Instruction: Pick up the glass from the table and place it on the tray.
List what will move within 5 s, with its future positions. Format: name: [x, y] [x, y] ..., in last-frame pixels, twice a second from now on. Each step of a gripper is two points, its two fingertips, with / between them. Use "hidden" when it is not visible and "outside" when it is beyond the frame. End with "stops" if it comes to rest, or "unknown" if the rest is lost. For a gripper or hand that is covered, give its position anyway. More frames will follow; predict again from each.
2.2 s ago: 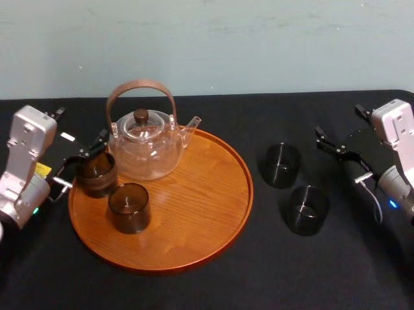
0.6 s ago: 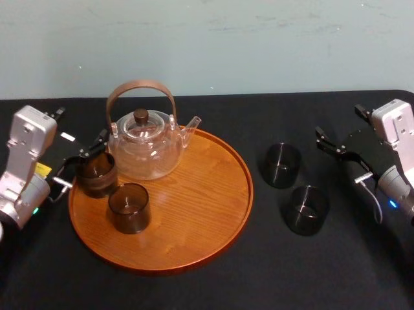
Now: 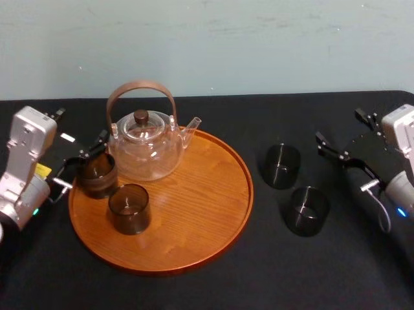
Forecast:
smoky glass cup: [307, 211] [307, 211] [307, 211] [307, 211] [307, 211] [307, 211] [308, 210] [308, 209] [308, 209] [305, 207] [298, 202]
robot's right gripper: [319, 130]/[356, 109] [321, 151]/[359, 125] [311, 186]/[346, 156] [302, 209]/[334, 181] [304, 217]/[335, 191] [305, 221]/[336, 196] [296, 219]/[326, 195] [289, 216]/[318, 192] [289, 216]/[318, 192] [287, 213]/[315, 190] [288, 213]/[314, 192]

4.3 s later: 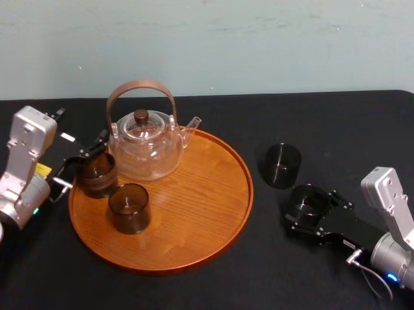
smoky glass cup: [307, 209] [301, 204] [294, 200] [271, 198] [224, 200] [206, 205] [201, 208] [198, 212] stops
robot's right gripper: [287, 213]/[315, 190] [288, 213]/[314, 191] [288, 210]/[313, 189] [247, 208]/[272, 181] [205, 210]/[229, 181] [187, 213]/[211, 184] [183, 216]/[206, 188] [181, 218]/[203, 189] [182, 218]/[207, 187] [192, 199]/[219, 165] [241, 189]/[270, 158]

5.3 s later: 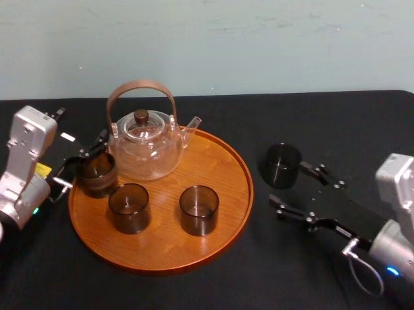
smoky glass cup: [281, 166] [281, 166] [281, 166] [281, 166] [280, 165] [279, 165] [279, 165] [279, 164] [279, 164] [268, 157] [252, 151]
robot's right gripper: [269, 192]/[299, 163] [306, 186]/[338, 164] [299, 176]/[331, 157] [281, 172]/[311, 153] [269, 169]/[298, 149] [265, 167]/[294, 148] [265, 166]/[294, 148] [267, 165]/[293, 148] [267, 165]/[293, 148] [260, 157]/[287, 137] [241, 153]/[267, 131]

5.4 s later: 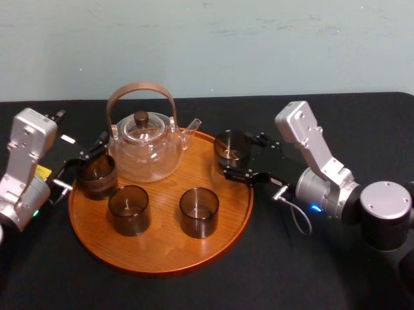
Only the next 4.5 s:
smoky glass cup: [232, 152] [220, 155] [217, 157] [216, 160] [216, 160] [216, 163] stops
robot's right gripper: [220, 155]/[245, 132] [208, 157]/[232, 135] [205, 158]/[229, 136] [204, 163]/[228, 141] [204, 164]/[228, 142] [204, 165]/[228, 143] [203, 165]/[229, 140] [211, 144]/[239, 119] [271, 137]/[303, 113] [310, 143]/[345, 123]

